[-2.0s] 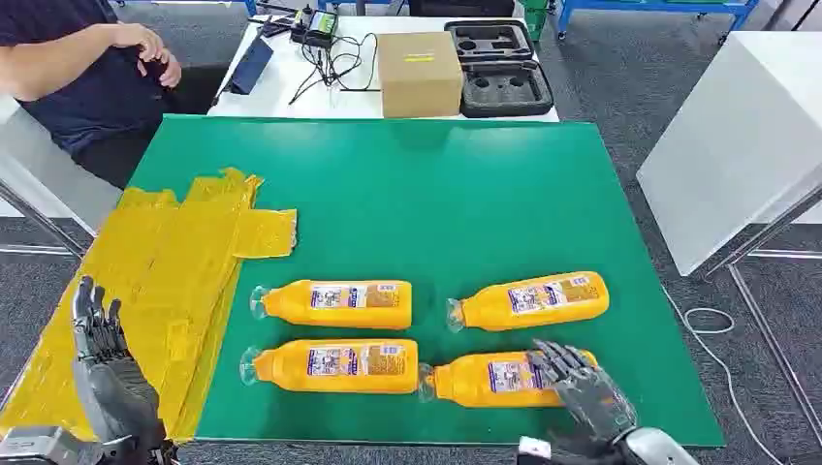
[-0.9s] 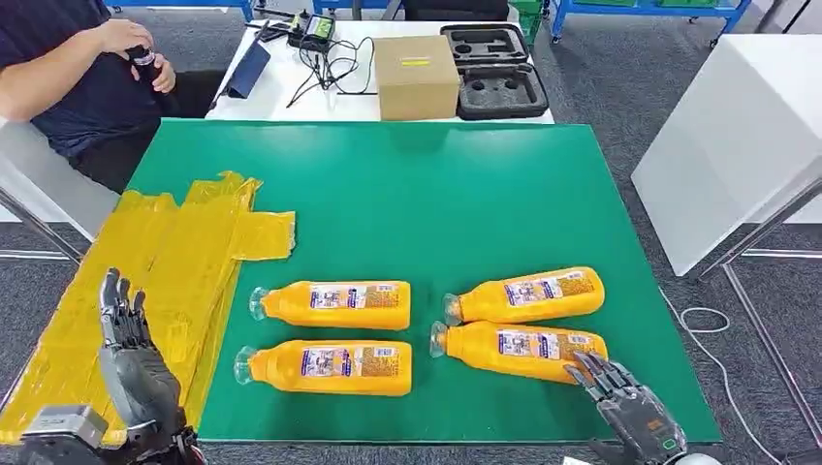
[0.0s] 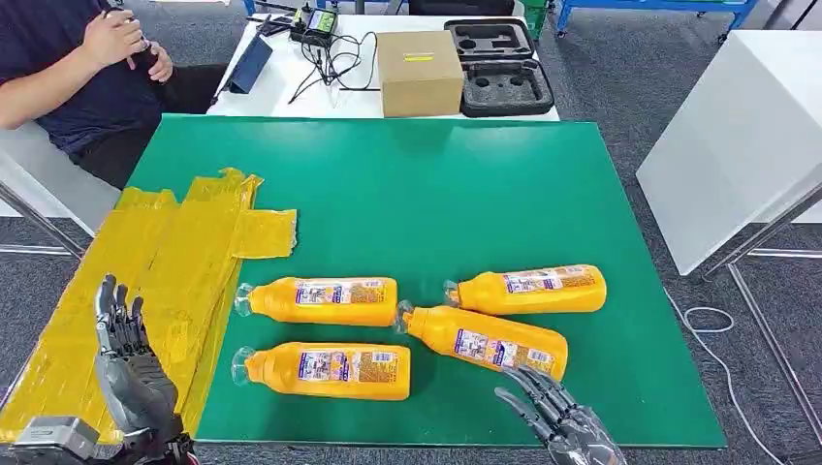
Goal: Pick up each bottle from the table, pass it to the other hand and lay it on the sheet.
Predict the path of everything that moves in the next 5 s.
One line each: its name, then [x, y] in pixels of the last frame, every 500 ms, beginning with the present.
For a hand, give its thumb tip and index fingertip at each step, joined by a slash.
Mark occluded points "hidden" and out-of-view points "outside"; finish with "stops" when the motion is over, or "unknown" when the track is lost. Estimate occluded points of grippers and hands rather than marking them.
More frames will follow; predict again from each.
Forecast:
orange juice bottle: [484, 343] [484, 343] [484, 343] [484, 343] [483, 340] [481, 339] [490, 339] [510, 329] [431, 307] [346, 291] [344, 273]
dark drink bottle: [141, 62] [132, 19] [105, 3] hidden hidden hidden hidden hidden hidden hidden hidden
left robot hand: [166, 389]/[108, 276] [154, 401]/[86, 288] [126, 421]/[63, 301] [135, 413]/[67, 295] [140, 407]/[71, 291] [138, 407]/[72, 290] [110, 391]/[65, 294] [143, 360]/[82, 289] [220, 333]/[140, 266] [275, 330]/[207, 260] [306, 332]/[250, 259]
right robot hand: [539, 455]/[496, 389] [537, 434]/[500, 351] [515, 387]/[506, 316] [513, 385]/[507, 316] [515, 379]/[507, 314] [514, 374]/[505, 313] [529, 380]/[523, 308] [551, 379]/[569, 300] [472, 358]/[498, 277] [394, 338]/[410, 260] [388, 322]/[405, 248]
human hand on the left: [130, 26]/[134, 14] [149, 135]/[153, 141] [139, 146]/[145, 153] [139, 146]/[145, 153] [140, 148]/[146, 154] [141, 153]/[146, 159] [142, 149]/[147, 156] stops
human hand on the right: [131, 64]/[152, 71] [113, 1]/[116, 6] outside outside outside outside outside outside outside outside outside

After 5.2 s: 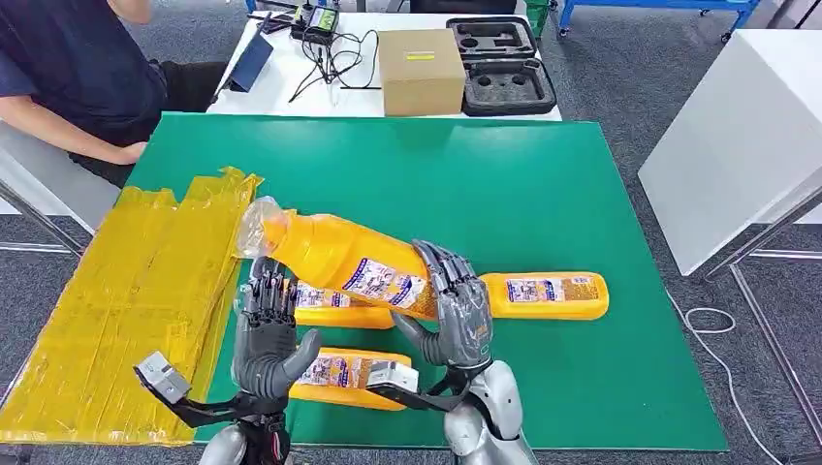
orange juice bottle: [355, 263] [362, 254] [307, 301] [303, 315] [301, 306] [262, 308] [174, 309] [95, 298] [133, 277] [231, 252] [302, 231]
left robot hand: [315, 331]/[262, 257] [322, 331]/[279, 247] [331, 328]/[288, 240] [335, 320]/[290, 239] [329, 308]/[298, 266] [298, 309]/[264, 268] [217, 304]/[173, 265] [103, 319]/[73, 259] [128, 307]/[122, 243] [244, 267]/[256, 221] [309, 250]/[334, 209]
right robot hand: [393, 315]/[414, 241] [396, 308]/[423, 238] [361, 346]/[364, 270] [347, 352]/[349, 279] [348, 347]/[352, 274] [320, 360]/[329, 278] [332, 378]/[361, 282] [387, 402]/[423, 281] [426, 416]/[455, 283] [446, 421]/[471, 288] [454, 425]/[494, 295]

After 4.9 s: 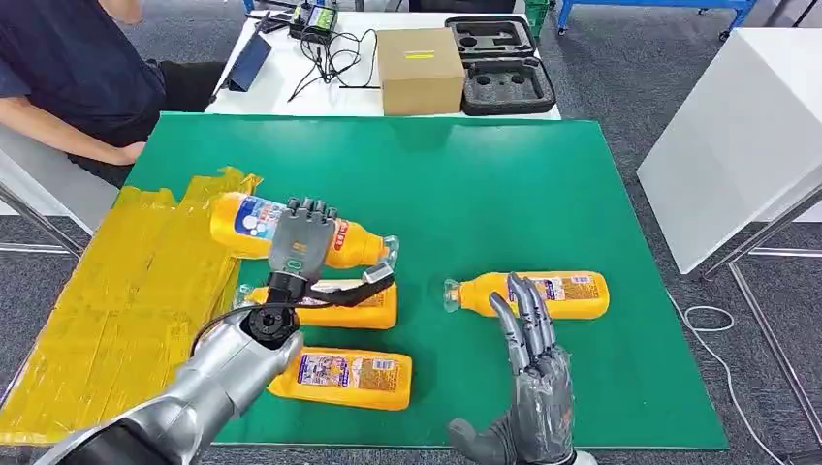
orange juice bottle: [302, 232] [304, 224] [280, 216] [229, 205] [185, 215] [157, 244] [154, 259] [169, 262] [191, 253] [202, 239] [202, 236]
left robot hand: [308, 252]/[333, 211] [312, 243]/[337, 203] [291, 236]/[312, 191] [247, 226]/[261, 174] [205, 235]/[216, 179] [179, 262]/[185, 206] [175, 276]/[180, 221] [189, 279]/[195, 227] [212, 278]/[211, 222] [229, 278]/[213, 213] [186, 234]/[148, 182]
right robot hand: [453, 424]/[493, 294] [456, 427]/[500, 298] [452, 431]/[495, 301] [441, 439]/[481, 307] [435, 446]/[471, 312] [423, 450]/[448, 312] [415, 450]/[434, 311] [413, 448]/[433, 309] [412, 447]/[433, 308] [412, 446]/[432, 308] [395, 432]/[419, 309]

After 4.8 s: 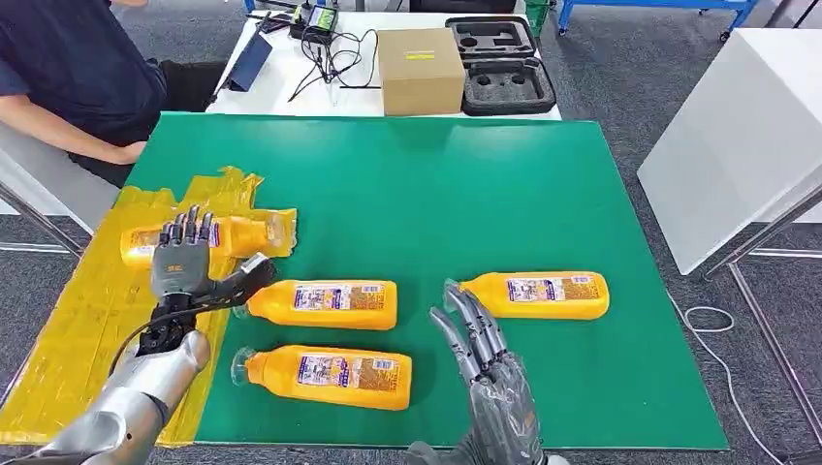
orange juice bottle: [325, 376] [325, 376] [325, 376] [325, 376] [322, 374] [315, 367] [310, 364] [306, 364] [299, 366] [294, 370] [310, 346]
orange juice bottle: [320, 303] [320, 303] [320, 303] [320, 303] [320, 303] [316, 302] [313, 302] [310, 302] stops
orange juice bottle: [529, 295] [529, 295] [529, 295] [529, 295] [529, 295] [524, 293] [520, 292] [515, 290] [506, 293] [510, 297] [516, 297]
dark drink bottle: hidden hidden hidden [161, 36] [159, 56] [158, 68] [158, 77] [167, 81] [167, 85] [167, 85] [153, 70]
left robot hand: [229, 280]/[209, 213] [122, 182]/[73, 153] [13, 153]/[0, 167] [6, 159]/[0, 173] [3, 172]/[0, 186] [1, 197]/[0, 214] [0, 212]/[0, 231] [0, 234]/[0, 250] outside outside outside
right robot hand: [412, 447]/[432, 308] [378, 419]/[401, 315] [378, 428]/[375, 342] [375, 425]/[357, 346] [363, 429]/[339, 356] [355, 412]/[332, 349] [348, 401]/[326, 344] [348, 402]/[325, 340] [342, 403]/[316, 343] [339, 410]/[320, 346] [359, 400]/[353, 322]
human hand on the left: [140, 144]/[144, 152] [134, 127]/[143, 135] [112, 42]/[144, 53] [136, 10]/[149, 6] [141, 22]/[155, 17] [146, 32]/[161, 29] [146, 39]/[163, 32] [167, 51]/[184, 60] [159, 53]/[175, 59] [157, 51]/[175, 60] [147, 34]/[161, 40]
human hand on the right: outside outside outside [134, 31]/[162, 18] [141, 49]/[159, 40] [142, 59]/[162, 51] [141, 68]/[161, 62] [157, 72]/[180, 69] [148, 72]/[172, 72] [149, 74]/[175, 77] [136, 59]/[155, 65]

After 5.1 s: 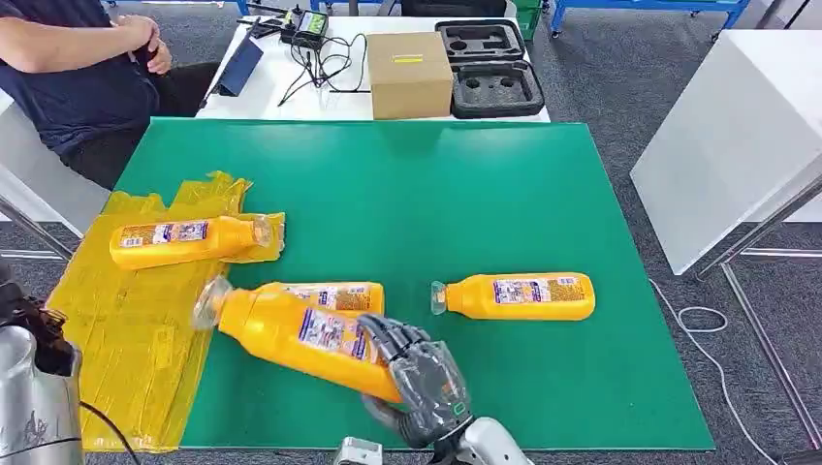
orange juice bottle: [187, 240] [187, 240] [187, 240] [187, 240] [187, 240] [187, 240] [181, 217] [150, 98] [169, 77] [199, 80] [208, 82]
orange juice bottle: [313, 342] [380, 238] [344, 201] [286, 194] [289, 187] [281, 185] [230, 209] [188, 238] [176, 255] [171, 268] [137, 245]
dark drink bottle: [150, 67] [185, 49] [212, 22] hidden hidden hidden hidden hidden hidden hidden hidden
left robot hand: outside [83, 209]/[59, 156] [198, 225]/[157, 163] [241, 230]/[203, 169] [253, 238]/[219, 174] [266, 242]/[237, 173] [275, 232]/[254, 162] [238, 252]/[222, 188] [224, 263]/[210, 210] [215, 273]/[203, 232] [196, 249]/[132, 211]
right robot hand: [363, 398]/[360, 317] [409, 306]/[433, 233] [381, 272]/[405, 199] [339, 265]/[354, 187] [339, 257]/[354, 180] [331, 256]/[343, 180] [292, 282]/[296, 206] [265, 307]/[257, 231] [258, 329]/[247, 251] [256, 350]/[245, 270] [289, 370]/[301, 263]
human hand on the left: [145, 31]/[158, 36] [164, 26]/[178, 34] [158, 60]/[166, 72] [140, 117]/[142, 130] [131, 104]/[139, 113] [131, 117]/[137, 129] [154, 190]/[138, 230] [113, 93]/[160, 121] [149, 86]/[192, 107] [205, 101]/[227, 117] [167, 128]/[177, 139]
human hand on the right: [134, 56]/[152, 63] [166, 40]/[184, 38] [199, 22]/[212, 17] [220, 40]/[235, 39] [218, 49]/[231, 48] [209, 54]/[221, 53] [179, 49]/[195, 53] [171, 83]/[182, 88] [169, 91]/[180, 96] [169, 92]/[181, 97] outside

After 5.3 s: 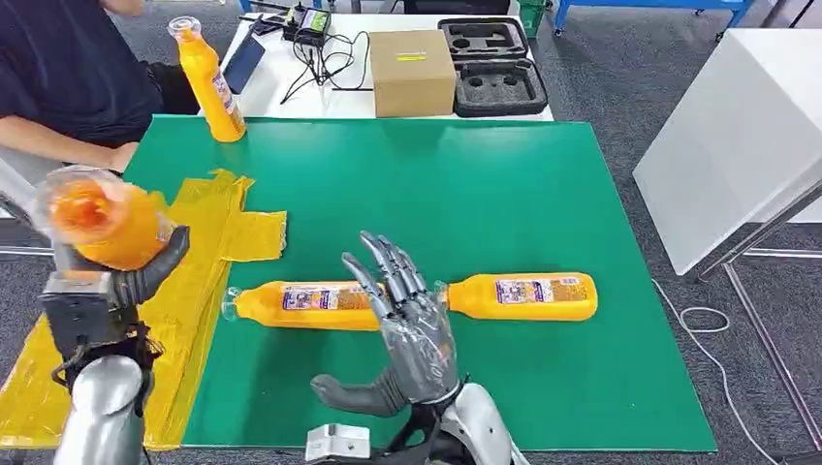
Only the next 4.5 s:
orange juice bottle: [113, 225] [149, 249] [195, 302] [197, 319] [199, 335] [230, 339] [257, 326] [275, 314] [283, 316] [285, 324]
orange juice bottle: [306, 306] [306, 306] [306, 306] [306, 306] [306, 306] [306, 306] [311, 293] [317, 281] stops
left robot hand: [184, 230]/[80, 193] [164, 285]/[144, 206] [193, 328]/[208, 265] [196, 344]/[210, 283] [199, 360]/[212, 302] [240, 358]/[243, 307] [265, 348]/[270, 292] [286, 344]/[292, 277] [307, 339]/[299, 268] [285, 294]/[257, 221]
right robot hand: [315, 381]/[344, 256] [369, 414]/[397, 268] [389, 416]/[421, 271] [390, 420]/[420, 275] [392, 424]/[419, 279] [395, 426]/[423, 280] [402, 427]/[432, 280] [409, 427]/[441, 280] [410, 425]/[445, 278] [414, 424]/[448, 276]
human hand on the left: [131, 145]/[134, 154] [132, 145]/[135, 154] [134, 143]/[136, 152] [134, 144]/[136, 153] [134, 145]/[136, 154] [134, 145]/[136, 154] [134, 145]/[137, 154] [136, 131]/[143, 138] [139, 141]/[153, 151] [180, 193]/[204, 202]
human hand on the right: outside [141, 74]/[157, 77] [150, 77]/[168, 84] stops

